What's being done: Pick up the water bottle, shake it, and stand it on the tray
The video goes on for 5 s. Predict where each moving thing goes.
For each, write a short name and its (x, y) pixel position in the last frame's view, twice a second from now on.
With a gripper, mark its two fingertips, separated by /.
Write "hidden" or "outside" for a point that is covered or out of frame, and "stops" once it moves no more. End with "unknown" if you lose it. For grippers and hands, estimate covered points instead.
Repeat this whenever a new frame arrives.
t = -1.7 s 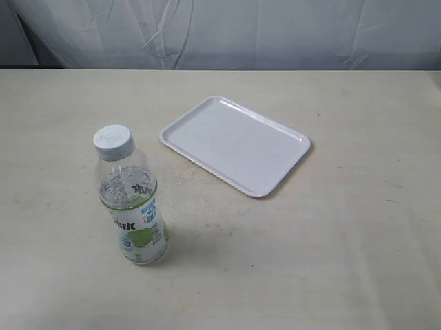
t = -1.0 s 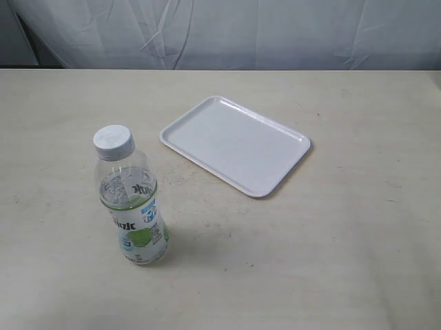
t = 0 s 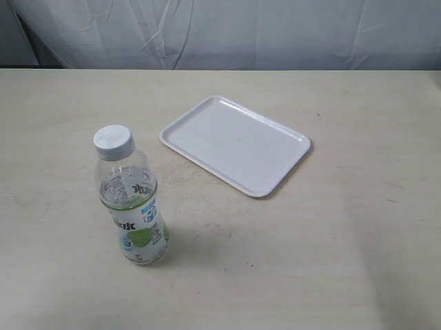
clear water bottle with white cap: (132, 197) (132, 197) (132, 197) (132, 197) (132, 197) (132, 197) (132, 197) (132, 197) (131, 198) (134, 200) (185, 148)
robot's right gripper: outside (436, 146)/(436, 146) (330, 165)/(330, 165) (391, 151)/(391, 151) (308, 192)/(308, 192) (214, 195)/(215, 195) (129, 219)/(194, 175) (108, 215)/(173, 164) (93, 222)/(152, 176) (105, 222)/(148, 190) (225, 135)/(274, 117)

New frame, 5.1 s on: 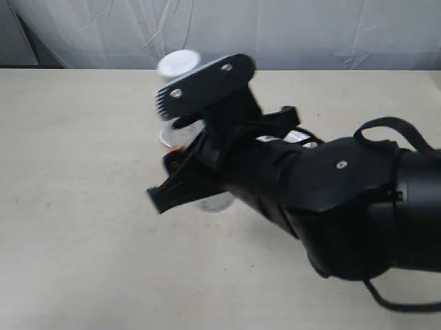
clear water bottle with white cap: (197, 134) (216, 117) (235, 101) (254, 84) (264, 82) (273, 82) (284, 88) (279, 85) (262, 87) (257, 93) (254, 96)
robot's right gripper: (180, 154)/(226, 125) (206, 120)/(259, 104) (221, 107)/(278, 96) (223, 98)/(282, 83) (249, 103)/(309, 87) (276, 89)/(338, 77) (280, 95)/(339, 86) (262, 75)/(307, 68) (243, 80)/(274, 71) (236, 101)/(264, 87) (238, 103)/(267, 91)

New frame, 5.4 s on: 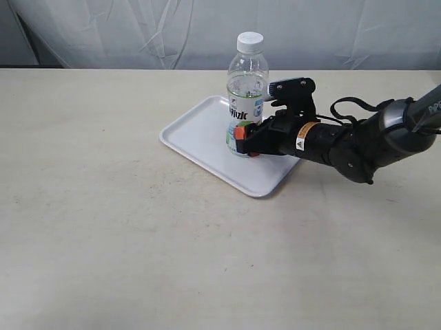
robot's right gripper: (237, 132)/(267, 123) (244, 138)/(274, 126) (283, 156)/(286, 155) (309, 155)/(309, 155) (357, 210)/(358, 210) (368, 189)/(368, 189) outside outside stops

